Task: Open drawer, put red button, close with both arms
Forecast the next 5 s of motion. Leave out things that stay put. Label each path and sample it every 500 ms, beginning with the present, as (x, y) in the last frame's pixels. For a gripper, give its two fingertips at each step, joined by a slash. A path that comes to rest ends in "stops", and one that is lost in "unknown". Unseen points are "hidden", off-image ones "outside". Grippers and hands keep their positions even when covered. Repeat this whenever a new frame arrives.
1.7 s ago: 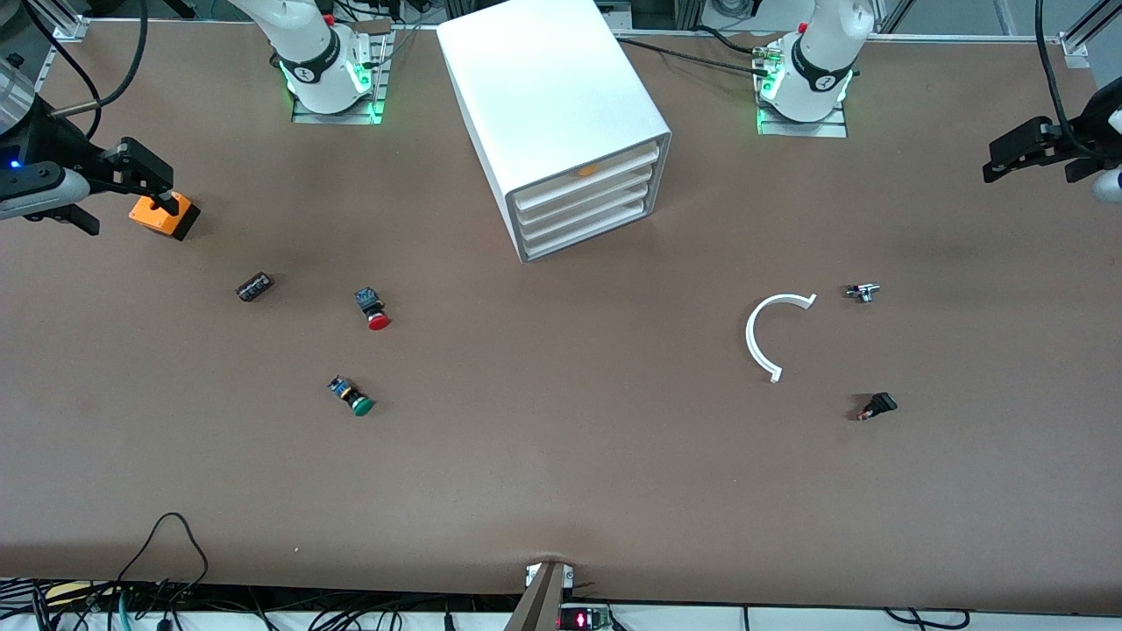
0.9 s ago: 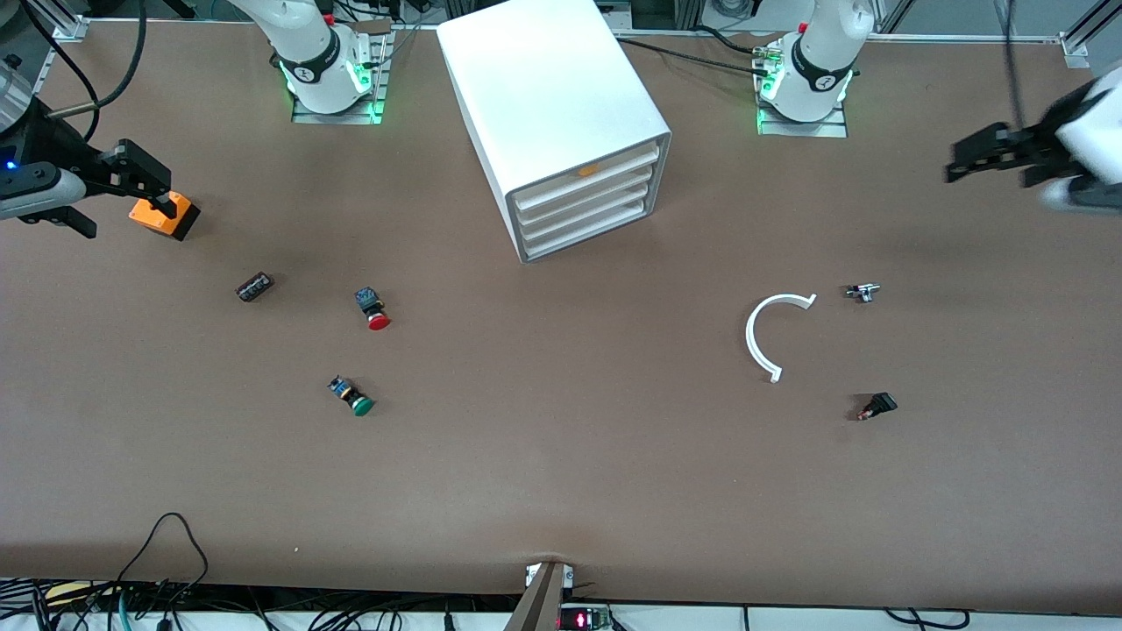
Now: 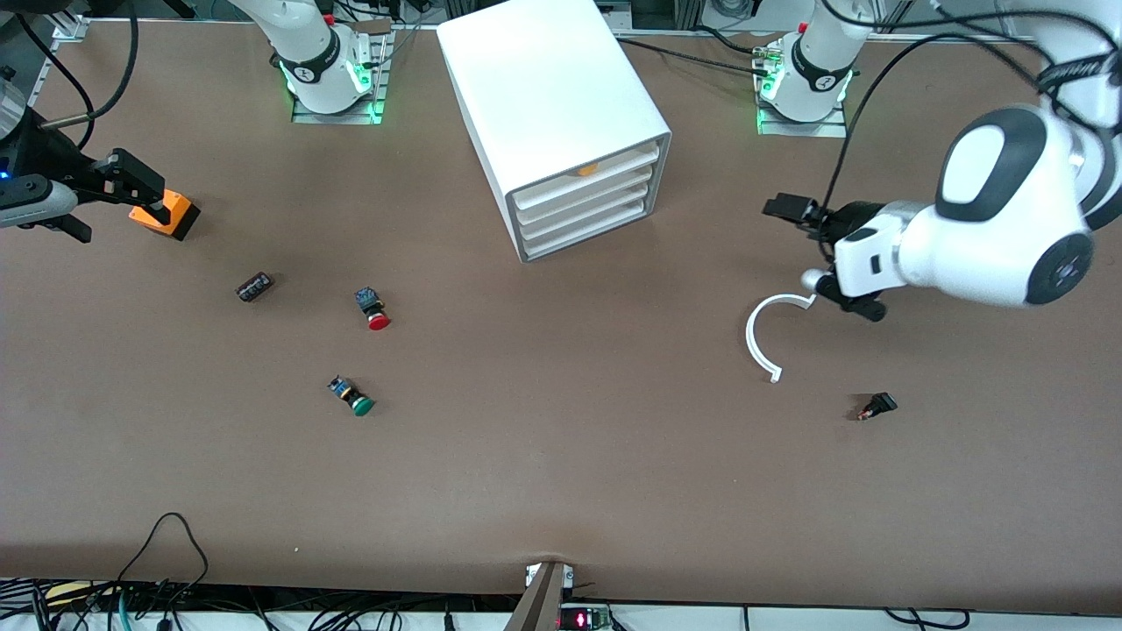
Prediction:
white cabinet drawer: (563, 144) (563, 144) (563, 144) (563, 144) (563, 144) (563, 144) (563, 144) (566, 150) (575, 168) (583, 187) (592, 204)
robot's left gripper: (763, 208)/(804, 231) (695, 223)/(718, 244) (636, 224)/(646, 247) (620, 227)/(624, 251) (599, 211)/(601, 231) (575, 195)/(579, 214) (565, 194)/(568, 204) (566, 197)/(567, 201) (574, 214)/(575, 218) (586, 239)/(586, 242) (597, 256)/(597, 259)
robot's right gripper: (92, 236)/(165, 221) (93, 236)/(167, 220) (96, 235)/(168, 218) (101, 239)/(173, 222) (102, 239)/(174, 223) (113, 247)/(182, 231) (113, 248)/(182, 231) (114, 248)/(183, 232) (123, 261)/(191, 245) (145, 271)/(210, 254) (210, 279)/(269, 258)

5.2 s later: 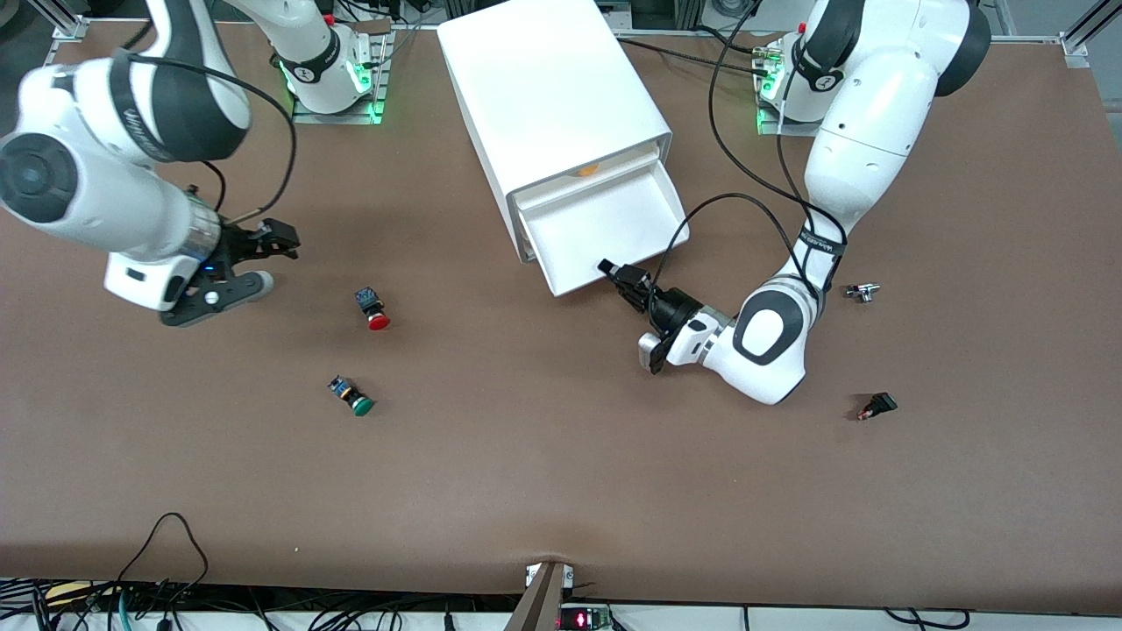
red push button: (372, 308) (372, 308) (372, 308) (372, 308) (370, 309) (367, 310) (449, 286) (534, 261) (607, 240) stops
white cabinet drawer: (596, 212) (600, 221) (604, 231) stops
robot's left gripper: (599, 264)/(599, 267) (599, 273)/(600, 277) (614, 289)/(615, 294) (638, 275)/(656, 295) (737, 273)/(778, 298) (869, 274)/(928, 295) (961, 262)/(1025, 277) (928, 259)/(994, 272) stops
robot's right gripper: (236, 277)/(292, 254) (293, 294)/(342, 272) (336, 305)/(379, 284) (351, 318)/(390, 297) (363, 316)/(381, 306) (354, 313)/(373, 303) (434, 281)/(457, 273) (590, 228)/(613, 224) (597, 242)/(619, 239) (584, 252)/(624, 247) (461, 275)/(522, 269)

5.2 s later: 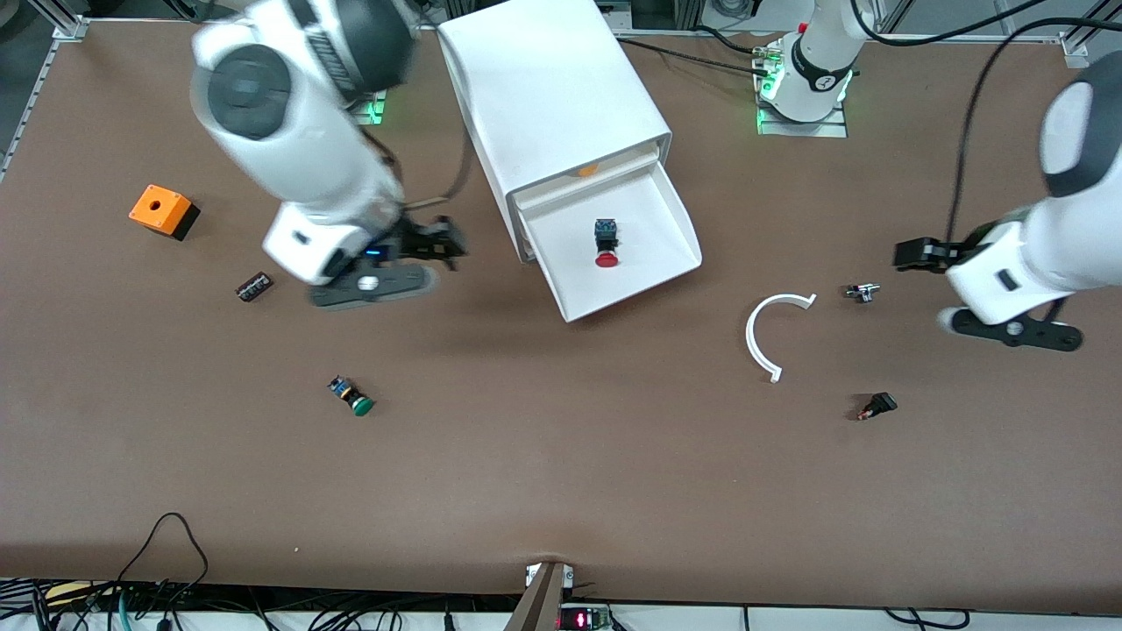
red push button: (607, 242) (607, 242) (607, 242) (607, 242) (607, 242) (596, 230) (582, 207) hidden hidden hidden hidden
white cabinet drawer: (605, 235) (605, 235) (605, 235) (605, 235) (605, 235) (596, 221) (580, 184) (566, 151) stops
robot's left gripper: (904, 264)/(974, 276) (757, 282)/(819, 279) (649, 299)/(703, 286) (622, 311)/(670, 295) (621, 310)/(666, 293) (606, 296)/(652, 279) (589, 261)/(634, 243) (570, 235)/(615, 220) (562, 225)/(607, 210) (564, 228)/(610, 216) (614, 266)/(664, 269)
robot's right gripper: (387, 277)/(451, 266) (231, 210)/(294, 190) (176, 203)/(239, 180) (121, 254)/(188, 233) (120, 249)/(187, 228) (110, 245)/(178, 225) stops

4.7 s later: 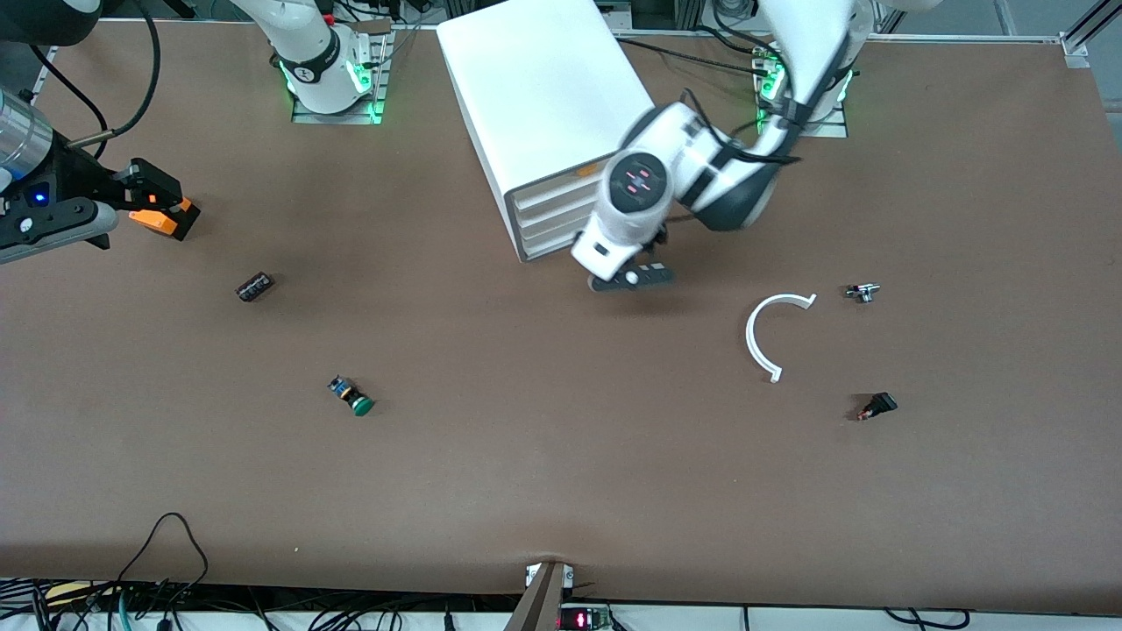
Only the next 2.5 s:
robot's left gripper: (588, 249)/(637, 242) (611, 273)/(658, 283) (711, 302)/(762, 311) (849, 297)/(909, 300) (930, 272)/(998, 276) (973, 219)/(1048, 220)

